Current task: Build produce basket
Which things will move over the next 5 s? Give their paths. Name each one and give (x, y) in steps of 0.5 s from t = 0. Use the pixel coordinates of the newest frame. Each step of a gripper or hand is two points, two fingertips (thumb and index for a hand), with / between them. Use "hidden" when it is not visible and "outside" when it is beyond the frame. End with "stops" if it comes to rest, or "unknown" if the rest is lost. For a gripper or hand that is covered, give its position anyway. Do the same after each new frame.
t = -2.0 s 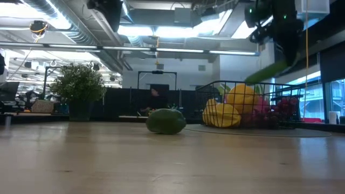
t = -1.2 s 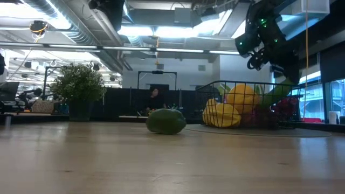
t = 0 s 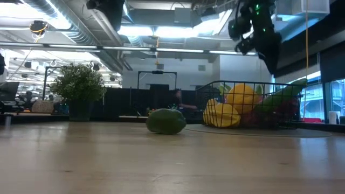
robot's left gripper: (120, 31)/(120, 31) (117, 29)/(117, 29) (63, 20)/(63, 20) (5, 5)/(5, 4) outside outside outside outside outside outside outside
robot's right gripper: (275, 73)/(273, 75) (254, 33)/(256, 39) (253, 16)/(250, 25) (249, 12)/(245, 22) outside/(243, 4) outside/(242, 6) stops

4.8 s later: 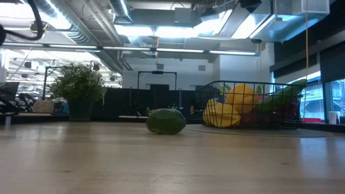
red chili pepper: hidden hidden hidden hidden hidden (75, 75) (146, 42) (192, 34) (214, 59) (211, 76) (209, 90)
robot's left gripper: outside outside outside outside outside (85, 73)/(89, 70) (160, 25)/(162, 22) (194, 18)/(196, 15) (217, 42)/(219, 40) (215, 61)/(217, 60) (212, 71)/(214, 70)
robot's right gripper: outside/(242, 6) outside/(242, 6) outside/(242, 6) outside/(242, 6) outside/(242, 6) outside/(242, 6) outside/(242, 6) outside/(241, 5) outside/(239, 11) stops

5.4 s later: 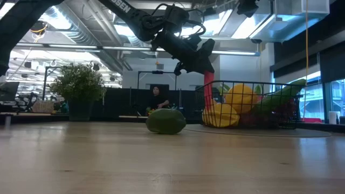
red chili pepper: (209, 91) (209, 91) (212, 92) (211, 101) (209, 107) stops
robot's left gripper: (210, 72)/(213, 71) (209, 74)/(214, 71) (210, 73)/(215, 71) (208, 67)/(213, 64) (188, 43)/(192, 40) (130, 33)/(136, 26) outside outside outside outside outside
robot's right gripper: outside/(238, 13) outside/(239, 13) outside/(239, 13) outside/(239, 13) outside/(241, 13) (246, 0)/(236, 15) outside/(234, 15) outside/(231, 11) outside/(226, 10) outside/(223, 9) outside/(221, 8)

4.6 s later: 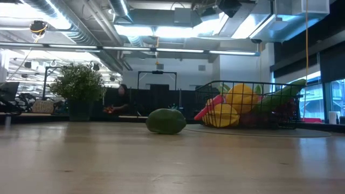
dark purple eggplant: hidden hidden hidden (26, 61) (68, 37) (157, 33) (194, 36) (210, 60) (211, 74) (213, 79) (215, 81)
hand on the left: outside outside outside outside outside outside outside outside (56, 99)/(57, 105) (44, 96)/(45, 102) (36, 95)/(38, 101)
hand on the right: outside outside (107, 107)/(105, 111) (101, 105)/(99, 110) (97, 105)/(95, 110) (94, 105)/(92, 109) outside outside outside (65, 102)/(63, 106) (64, 103)/(61, 107)
robot's left gripper: outside outside outside outside (55, 47)/(57, 47) (152, 44)/(154, 43) (193, 49)/(194, 48) (213, 68)/(214, 67) (212, 84)/(213, 83) (209, 86)/(213, 83) (210, 87)/(214, 83)
robot's right gripper: outside/(222, 8) outside/(220, 8) outside/(220, 7) outside/(220, 7) outside/(224, 10) (234, 15)/(231, 22) (237, 19)/(236, 25) stops

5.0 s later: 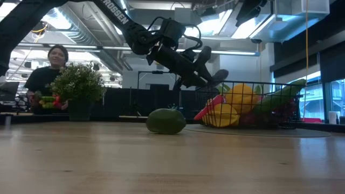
dark purple eggplant: (215, 81) (215, 81) (217, 89) (219, 97) stops
hand on the left: (36, 95)/(38, 101) (34, 88)/(36, 94) (39, 88)/(41, 94) (44, 88)/(47, 93) (45, 88)/(49, 93) (46, 88)/(49, 94) (46, 88)/(50, 94) (45, 88)/(48, 94) (39, 86)/(42, 92) (31, 85)/(34, 90) (36, 87)/(38, 94)
hand on the right: (64, 103)/(61, 107) (63, 99)/(59, 103) (61, 78)/(57, 78) (60, 57)/(55, 54) outside outside outside outside outside (40, 94)/(34, 99) (36, 93)/(30, 97)
robot's left gripper: (210, 87)/(214, 83) (211, 86)/(214, 83) (211, 87)/(216, 81) (213, 85)/(217, 80) (183, 73)/(187, 70) (158, 92)/(163, 90) (154, 100)/(159, 98) (160, 108)/(164, 106) (162, 108)/(166, 106) (162, 114)/(166, 112) (164, 114)/(164, 114)
robot's right gripper: (237, 20)/(236, 26) (237, 20)/(236, 26) (237, 20)/(236, 26) (237, 21)/(237, 26) (240, 22)/(238, 27) (238, 20)/(237, 26) (237, 11)/(235, 21) (233, 10)/(231, 19) stops

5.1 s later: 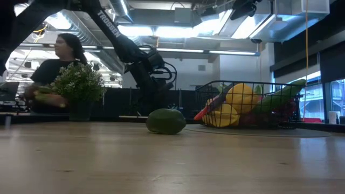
bunch of green grapes: hidden (170, 94) (185, 59) (207, 62) (212, 83) (213, 88) (213, 93) stops
hand on the left: (36, 87)/(38, 94) (55, 88)/(60, 95) (57, 85)/(61, 91) outside outside (105, 94)/(106, 100) (109, 93)/(110, 100) (113, 93)/(114, 101) (109, 94)/(111, 101) (108, 94)/(110, 101) (111, 93)/(113, 100)
hand on the right: (45, 95)/(38, 98) (99, 102)/(95, 108) (105, 103)/(100, 108) (113, 103)/(108, 109) (121, 103)/(117, 109) (126, 103)/(122, 108) (128, 104)/(124, 109) stops
robot's left gripper: (164, 113)/(165, 113) (169, 84)/(169, 84) (184, 44)/(184, 44) (204, 48)/(204, 48) (208, 75)/(208, 75) (205, 77)/(208, 75) (201, 69)/(204, 67) (183, 35)/(185, 32) (162, 16)/(162, 12) (154, 20)/(154, 17) (154, 19)/(154, 15)
robot's right gripper: (233, 9)/(231, 19) (234, 9)/(233, 18) (241, 1)/(239, 11) (241, 3)/(239, 11) (241, 3)/(239, 11) (241, 3)/(239, 11) outside/(243, 7) outside/(274, 13) outside/(322, 7) outside outside

